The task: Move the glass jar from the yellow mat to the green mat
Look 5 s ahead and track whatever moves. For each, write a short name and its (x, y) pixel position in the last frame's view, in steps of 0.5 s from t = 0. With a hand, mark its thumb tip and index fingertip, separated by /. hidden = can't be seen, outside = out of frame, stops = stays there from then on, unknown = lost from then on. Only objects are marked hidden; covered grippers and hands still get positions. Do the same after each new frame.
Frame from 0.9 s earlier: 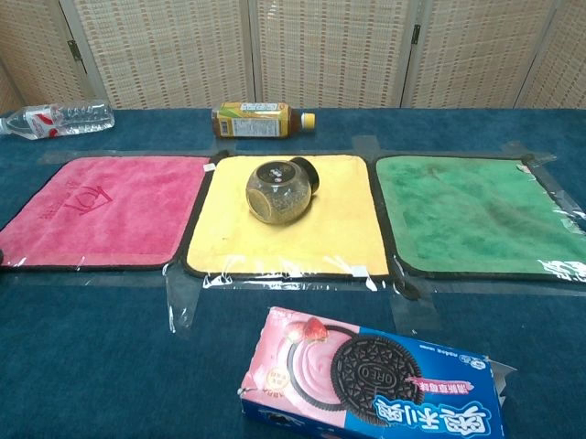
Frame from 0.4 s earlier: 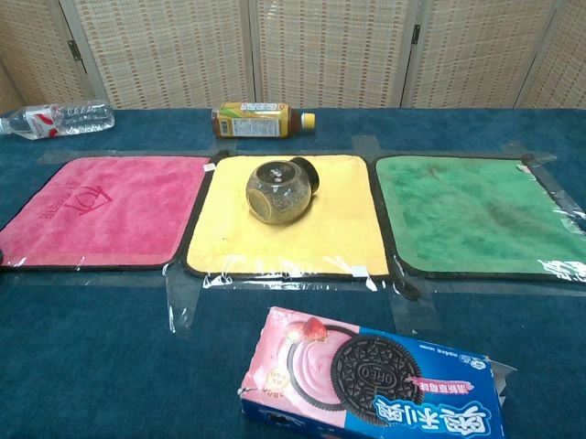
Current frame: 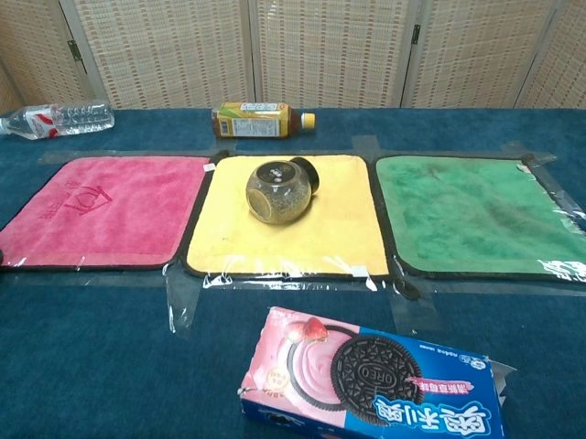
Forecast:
round glass jar with black lid: (281, 190) (281, 190) (281, 190) (281, 190) (282, 190) (309, 186) (347, 179) (342, 187) (330, 193) (356, 189) (420, 193)
five-fingered robot hand: outside (540, 137)/(464, 86) (399, 157)/(333, 123) (301, 179)/(248, 160) (284, 196)/(245, 187) (317, 190)/(282, 185) (375, 176)/(337, 171) (365, 176)/(326, 170) (329, 194)/(294, 190) (353, 201)/(322, 200) (418, 199)/(385, 199)

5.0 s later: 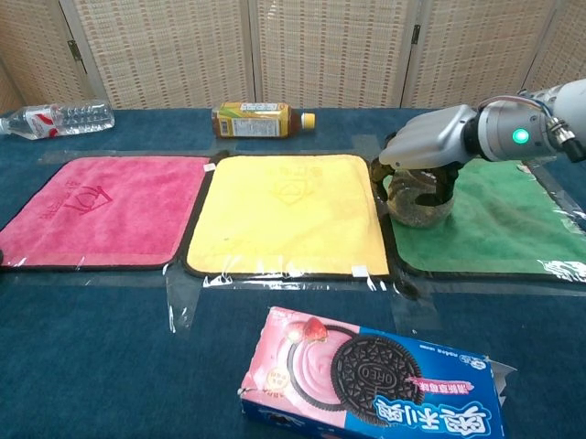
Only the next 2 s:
round glass jar with black lid: (420, 193) (479, 196) stops
five-fingered robot hand: (418, 199)/(385, 199) (477, 202)/(443, 200) (491, 161)/(453, 153) outside outside

